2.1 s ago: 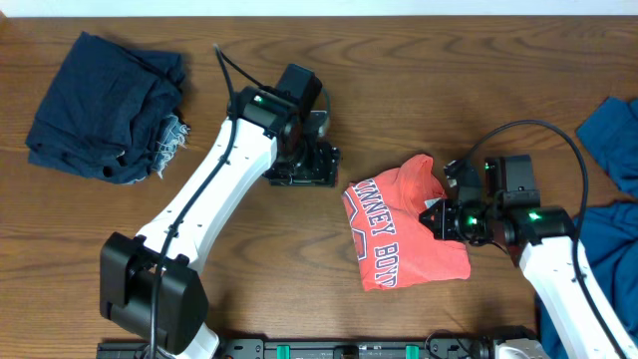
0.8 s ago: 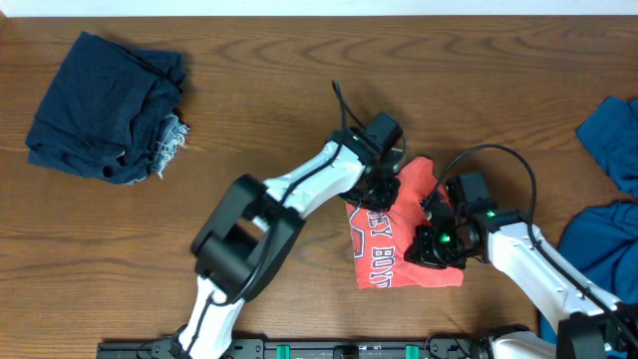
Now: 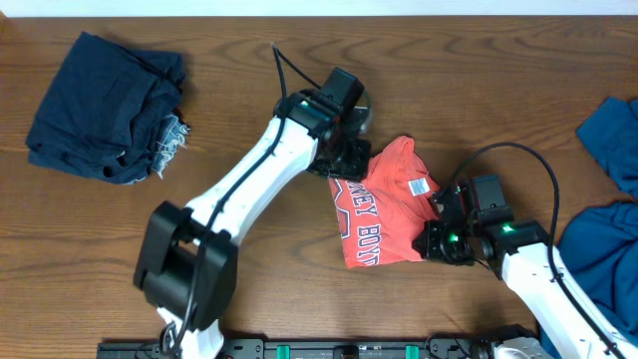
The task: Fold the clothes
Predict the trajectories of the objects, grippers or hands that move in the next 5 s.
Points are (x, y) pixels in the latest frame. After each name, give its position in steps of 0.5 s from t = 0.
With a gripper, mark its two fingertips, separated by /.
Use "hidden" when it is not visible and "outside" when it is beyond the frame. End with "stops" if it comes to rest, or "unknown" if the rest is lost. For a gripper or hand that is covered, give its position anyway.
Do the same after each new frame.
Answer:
red printed T-shirt: (384, 207) (390, 197) (392, 191) (389, 191) (389, 191) (388, 193) (377, 194) (366, 194) (359, 194) stops
robot's left gripper: (353, 173)/(369, 176) (352, 218)/(361, 219) (343, 182)/(358, 185) (354, 202)/(366, 206) (319, 216)/(327, 216) (314, 185)/(328, 182) (345, 213)/(362, 212) (314, 208)/(318, 208) (260, 170)/(285, 168) (284, 186)/(316, 179) (296, 224)/(332, 215)
robot's right gripper: (414, 243)/(417, 244) (417, 242)/(419, 243) (413, 204)/(419, 204) (416, 170)/(423, 172) (425, 216)/(425, 216) (403, 194)/(426, 197) (409, 173)/(433, 175) (397, 188)/(413, 188) (385, 198)/(405, 200) (390, 179)/(412, 179) (393, 193)/(400, 194)

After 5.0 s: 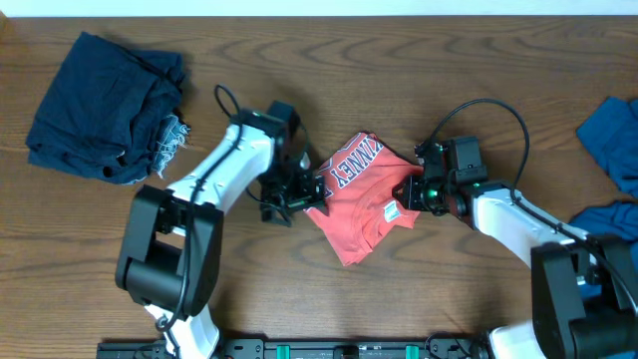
red printed T-shirt: (359, 194) (359, 194) (359, 194) (359, 194) (366, 195) (369, 194) (369, 186) (372, 182) (367, 182) (312, 120) (237, 83)
robot's left gripper: (296, 224)/(332, 215) (299, 238)/(335, 223) (276, 211)/(311, 188) (304, 240)/(329, 207) (342, 223)/(361, 191) (350, 213)/(365, 185) (345, 200)/(363, 175) (354, 190)/(373, 172) (360, 188)/(364, 186) (310, 123)/(312, 120) (130, 29)/(130, 26)
robot's right gripper: (393, 193)/(400, 194) (393, 194)/(400, 195) (392, 196)/(401, 197) (392, 195)/(401, 196) (392, 195)/(401, 196) (392, 195)/(401, 196) (392, 195)/(401, 196) (393, 195)/(401, 196) (394, 204)/(403, 206) (406, 178)/(418, 178) (408, 183)/(419, 185)

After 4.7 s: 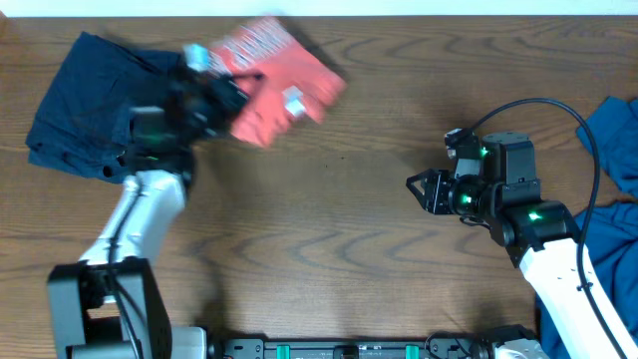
red printed T-shirt: (276, 80) (211, 85) (145, 90) (105, 94) (103, 99) (100, 101) stops
robot's left gripper: (250, 72)/(251, 69) (84, 52)/(84, 48) (87, 108)/(81, 80) (39, 111)/(27, 77) (49, 136)/(54, 98) (104, 119)/(106, 117) (106, 116)/(138, 100) (115, 175)/(174, 165) (107, 193)/(174, 184) stops
robot's right gripper: (408, 182)/(419, 183) (408, 183)/(419, 185) (408, 183)/(420, 185) (409, 183)/(420, 185) (408, 183)/(420, 185) (411, 182)/(421, 184) (441, 160)/(452, 160) (469, 154)/(504, 151) (462, 169)/(525, 163) (464, 179)/(527, 172) (472, 172)/(539, 154)

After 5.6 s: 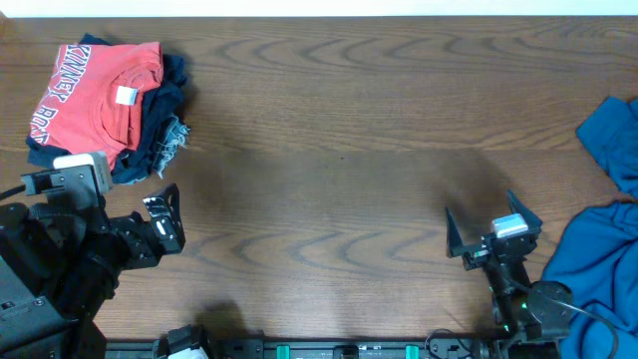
robot's left gripper: (106, 193)/(173, 184) (106, 193)/(173, 184) (106, 193)/(174, 184) (136, 171)/(208, 182) (143, 180)/(211, 187) (160, 190)/(221, 194) (178, 196)/(232, 200) stops

